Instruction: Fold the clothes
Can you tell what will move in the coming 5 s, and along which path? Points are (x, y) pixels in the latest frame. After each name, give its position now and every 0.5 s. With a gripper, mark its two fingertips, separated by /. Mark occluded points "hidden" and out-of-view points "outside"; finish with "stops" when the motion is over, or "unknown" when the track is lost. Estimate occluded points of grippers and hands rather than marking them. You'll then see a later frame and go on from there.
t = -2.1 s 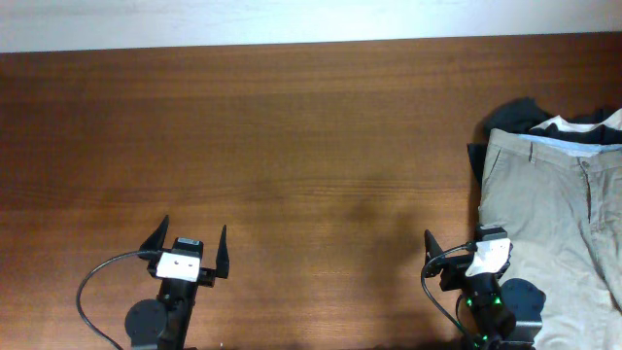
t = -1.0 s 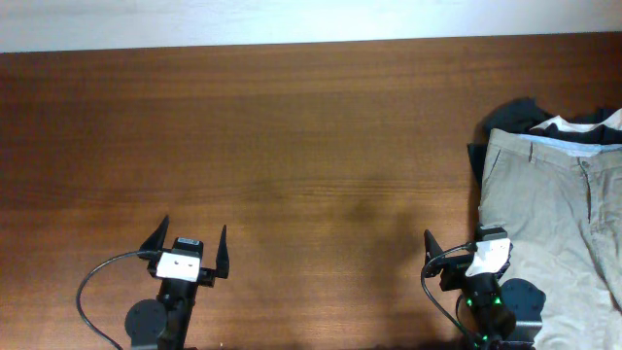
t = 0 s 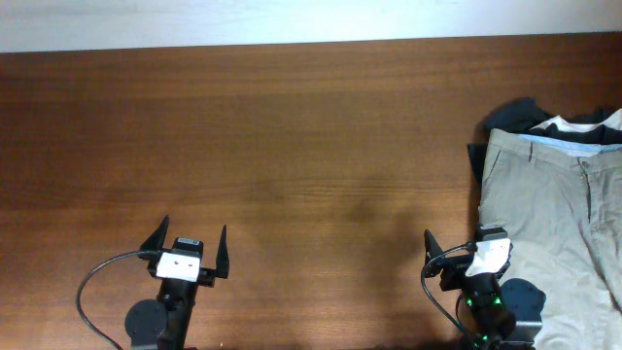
khaki shorts: (568, 251) (568, 251) (568, 251) (568, 251) (567, 251) (565, 250) (564, 248) (495, 236) (379, 218) (363, 215) (363, 214)
robot's left gripper: (170, 217)/(223, 227) (183, 208)/(236, 227) (192, 151)/(237, 163) (213, 160)/(254, 172) (213, 160)/(254, 171) (212, 159)/(253, 170) (212, 158)/(253, 169) (212, 157)/(253, 169) (122, 99)/(177, 103) (273, 147)/(295, 162) (286, 148)/(301, 160)
robot's right gripper: (427, 232)/(474, 225) (418, 230)/(465, 214) (428, 166)/(474, 168) (477, 176)/(501, 184) (467, 185)/(498, 186) (503, 186)/(503, 187) (491, 190)/(505, 196) (496, 186)/(503, 191) (272, 154)/(294, 142) (447, 109)/(489, 116) (448, 120)/(490, 128)

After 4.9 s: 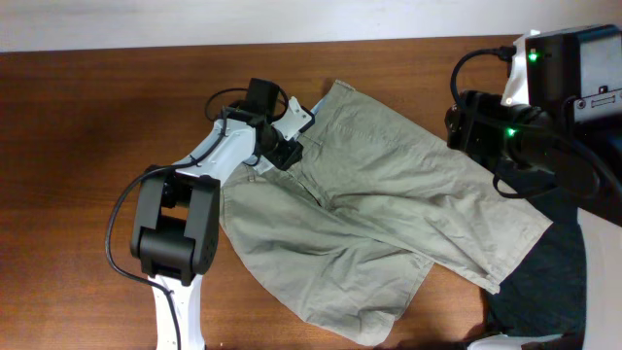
khaki shorts: (363, 214) (361, 211) (311, 188) (247, 175) (247, 173) (257, 169) (272, 166) (289, 163) (297, 162) (301, 167) (311, 181)
robot's left gripper: (287, 146)/(300, 158) (292, 150)/(292, 150) (208, 125)/(208, 125) (154, 136)/(164, 135) (153, 138)/(166, 136) (150, 155)/(175, 151) (144, 158)/(177, 152) (117, 182)/(170, 171) (187, 234)/(187, 234) (189, 237)/(189, 237) (175, 224)/(175, 224)
robot's right gripper: (447, 116)/(490, 124) (450, 123)/(493, 130) (443, 122)/(489, 129) (365, 116)/(387, 118) (393, 54)/(393, 54) (340, 167)/(360, 166) (419, 171)/(423, 171) (432, 173)/(470, 181) (397, 255)/(424, 269) (404, 276)/(431, 296) (446, 230)/(447, 231)

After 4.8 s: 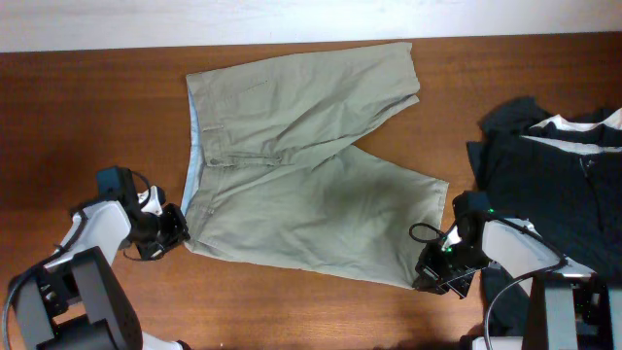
khaki shorts: (301, 168) (326, 199) (299, 176) (294, 184) (295, 195) (302, 199) (315, 205) (334, 207) (341, 207) (341, 207) (343, 214)
robot's left gripper: (189, 238)/(189, 238) (144, 240)/(144, 240) (167, 189)/(167, 189) (138, 213)/(138, 213) (159, 235)/(159, 235) (127, 245)/(170, 220) (126, 195)/(171, 177) (211, 197)/(217, 197) (231, 215)/(231, 215) (226, 178)/(231, 178) (232, 194)/(237, 195)
robot's right gripper: (416, 286)/(416, 287) (486, 188)/(486, 188) (409, 118)/(409, 118) (475, 133)/(475, 133) (394, 116)/(394, 116) (432, 143)/(469, 157) (427, 196)/(427, 196) (437, 165)/(437, 166) (431, 152)/(434, 153) (431, 219)/(436, 221) (384, 256)/(404, 264)

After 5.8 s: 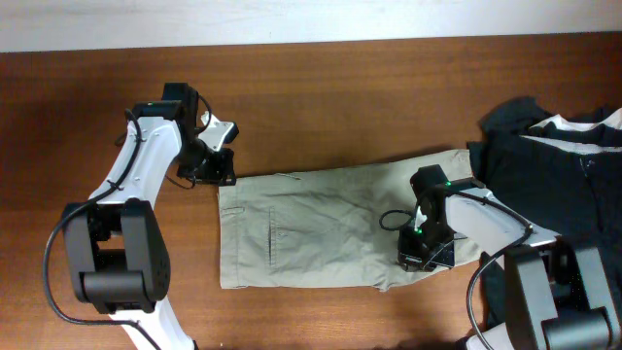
khaki shorts: (346, 224) (346, 223) (284, 183) (291, 181) (290, 180) (296, 180) (299, 183) (284, 185) (291, 187) (304, 190) (271, 183)
robot's left gripper: (227, 181)/(235, 181) (240, 205)/(240, 205) (170, 168)/(170, 168) (169, 172)/(169, 172) (157, 144)/(174, 137) (231, 169)/(251, 170) (236, 223)/(236, 223) (213, 222)/(213, 222) (241, 209)/(241, 209) (197, 192)/(218, 184) (190, 198)/(201, 191)
robot's right gripper: (408, 268)/(409, 269) (406, 240)/(426, 247) (385, 182)/(409, 191) (410, 186)/(426, 194) (413, 182)/(435, 191) (436, 208)/(460, 214) (324, 223)/(333, 224) (407, 206)/(414, 210) (375, 197)/(382, 200) (369, 202)/(376, 204) (362, 208)/(369, 210)

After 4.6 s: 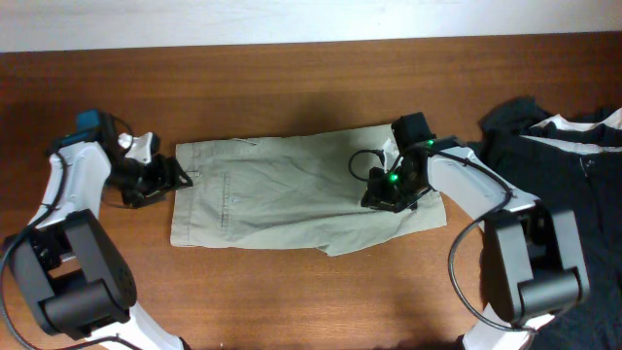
khaki shorts: (307, 191) (262, 181) (216, 172) (262, 183) (273, 190) (283, 193) (303, 190) (332, 189) (366, 178) (378, 171) (379, 171)
robot's left gripper: (173, 195)/(197, 183) (201, 194)/(210, 188) (137, 144)/(137, 144) (248, 156)/(248, 156) (293, 187)/(307, 186) (261, 154)/(275, 153) (210, 152)/(227, 149) (210, 151)/(227, 149) (210, 150)/(227, 148) (210, 151)/(227, 149) (260, 153)/(273, 155)
robot's right gripper: (362, 204)/(370, 206) (362, 208)/(370, 210) (398, 199)/(403, 201) (404, 198)/(409, 200) (405, 198)/(411, 200) (339, 199)/(359, 199) (305, 206)/(305, 206) (370, 202)/(371, 202) (395, 159)/(395, 159) (433, 168)/(457, 172) (428, 210)/(428, 210)

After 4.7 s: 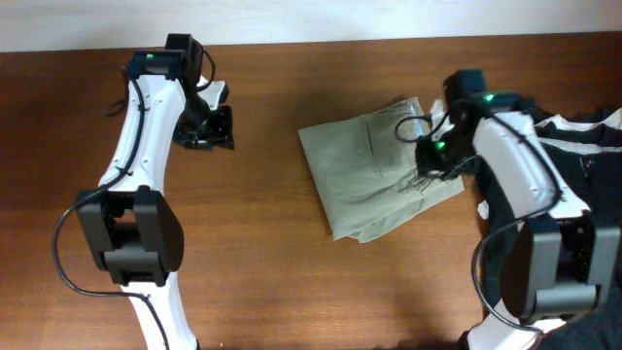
khaki shorts: (379, 171) (378, 171) (378, 170) (377, 171) (266, 141) (151, 133) (124, 142) stops
robot's left gripper: (217, 148)/(234, 146) (285, 157)/(302, 160) (304, 156)/(322, 162) (330, 190)/(352, 178) (276, 156)/(276, 155) (123, 186)/(123, 184) (69, 209)/(86, 182) (145, 189)/(207, 205) stops
robot's right gripper: (419, 175)/(425, 176) (431, 220)/(432, 221) (413, 187)/(414, 187) (407, 192)/(407, 192) (420, 177)/(421, 177) (423, 178)/(424, 178) (424, 180)/(424, 180) (444, 205)/(496, 194) (448, 209)/(501, 198) (443, 225)/(496, 219) (424, 227)/(471, 218)

